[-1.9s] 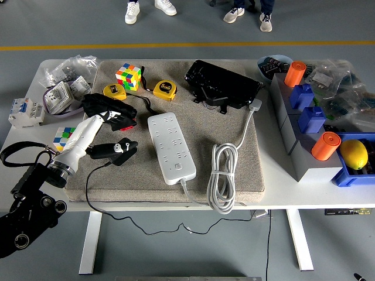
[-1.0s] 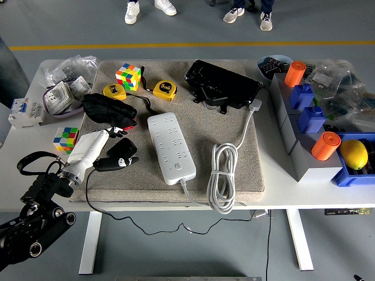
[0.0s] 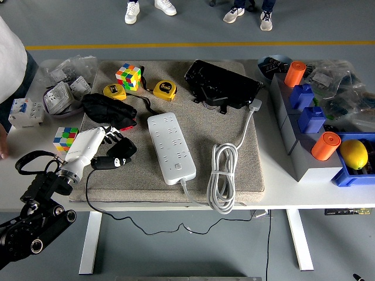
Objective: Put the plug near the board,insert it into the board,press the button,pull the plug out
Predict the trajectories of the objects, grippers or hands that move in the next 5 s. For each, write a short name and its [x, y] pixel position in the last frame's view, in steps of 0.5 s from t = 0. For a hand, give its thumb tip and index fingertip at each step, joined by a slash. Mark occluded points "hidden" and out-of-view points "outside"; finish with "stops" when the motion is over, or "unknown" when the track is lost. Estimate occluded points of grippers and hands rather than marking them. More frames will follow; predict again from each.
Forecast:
black power adapter plug: [122, 152] [122, 152] [124, 152] [139, 141] [154, 141] [156, 142] [153, 141] [151, 141] [151, 142] stops
left robot hand: [131, 160]/[123, 138] [131, 159]/[122, 139] [134, 159]/[125, 140] [148, 150]/[140, 129] [161, 152]/[157, 129] [164, 153]/[160, 131] [161, 152]/[157, 130] [159, 152]/[155, 130] [158, 153]/[154, 131] stops
human hand on the left: [6, 136]/[6, 157] [7, 138]/[11, 156] [7, 139]/[11, 157] [9, 138]/[12, 156] [9, 138]/[12, 156] [46, 94]/[58, 109] [115, 97]/[131, 112] [145, 104]/[163, 119] [148, 103]/[164, 119] [150, 102]/[164, 119] [151, 102]/[164, 120]

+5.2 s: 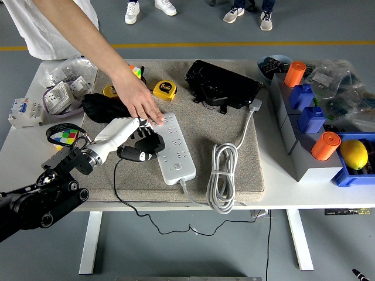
left robot hand: [156, 156]/[154, 132] [157, 154]/[155, 131] [162, 151]/[159, 123] [173, 147]/[168, 119] [160, 154]/[161, 135] [151, 160]/[152, 135] [148, 161]/[150, 137] [156, 160]/[156, 140] [163, 159]/[162, 141] [163, 157]/[162, 140] [165, 155]/[164, 138]

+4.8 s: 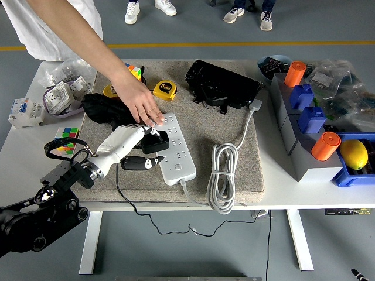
left robot hand: [163, 157]/[162, 140] [168, 152]/[166, 135] [176, 149]/[175, 131] [186, 173]/[189, 152] [175, 186]/[185, 160] [168, 193]/[181, 165] [165, 194]/[180, 167] [168, 184]/[181, 155] [181, 152]/[189, 123] [180, 122]/[178, 104] [170, 109]/[166, 88]

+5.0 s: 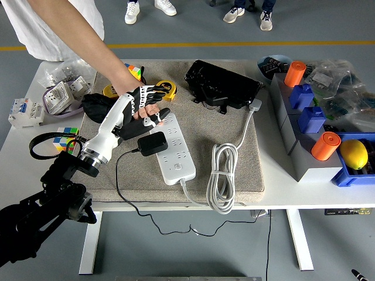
left robot hand: [170, 109]/[166, 88] [160, 106]/[152, 84] [159, 105]/[152, 85] [159, 107]/[152, 87] [190, 144]/[190, 121] [173, 180]/[182, 153] [167, 195]/[180, 167] [167, 195]/[181, 168] [168, 191]/[181, 165] [175, 173]/[187, 146] [183, 146]/[186, 122]

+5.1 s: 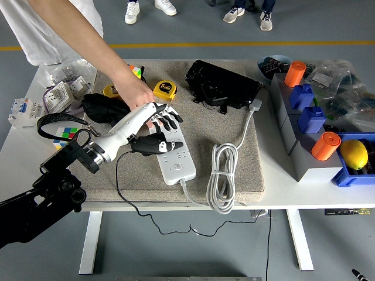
black power adapter plug: [152, 143] [152, 143] [152, 143] [152, 143] [152, 143] [152, 143] [154, 140] [143, 130] [127, 131] [124, 140] [123, 146]
left robot hand: [183, 144]/[182, 121] [174, 149]/[172, 118] [166, 153]/[163, 124] [162, 153]/[159, 126] [162, 155]/[159, 131] [164, 153]/[160, 132] [166, 149]/[162, 128] [156, 140]/[150, 118] [140, 141]/[133, 119] [137, 148]/[130, 128] [136, 151]/[129, 130]

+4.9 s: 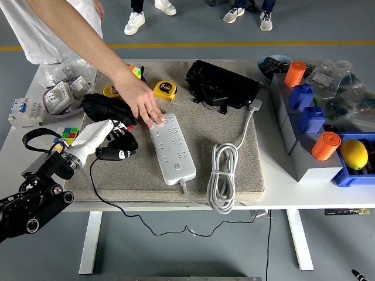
left robot hand: [135, 152]/[128, 132] [138, 147]/[133, 122] [121, 116]/[112, 90] [91, 94]/[80, 81] [81, 90]/[69, 79] [78, 91]/[66, 82] [80, 95]/[69, 87] [84, 96]/[73, 87] stops
human hand on the left: [151, 102]/[164, 121] [151, 101]/[163, 119] [62, 8]/[58, 19] outside outside outside outside outside outside outside outside
human hand on the right: [100, 16]/[102, 22] [95, 10]/[97, 16] [83, 10]/[86, 15] [32, 9]/[39, 12] outside outside outside outside outside outside outside

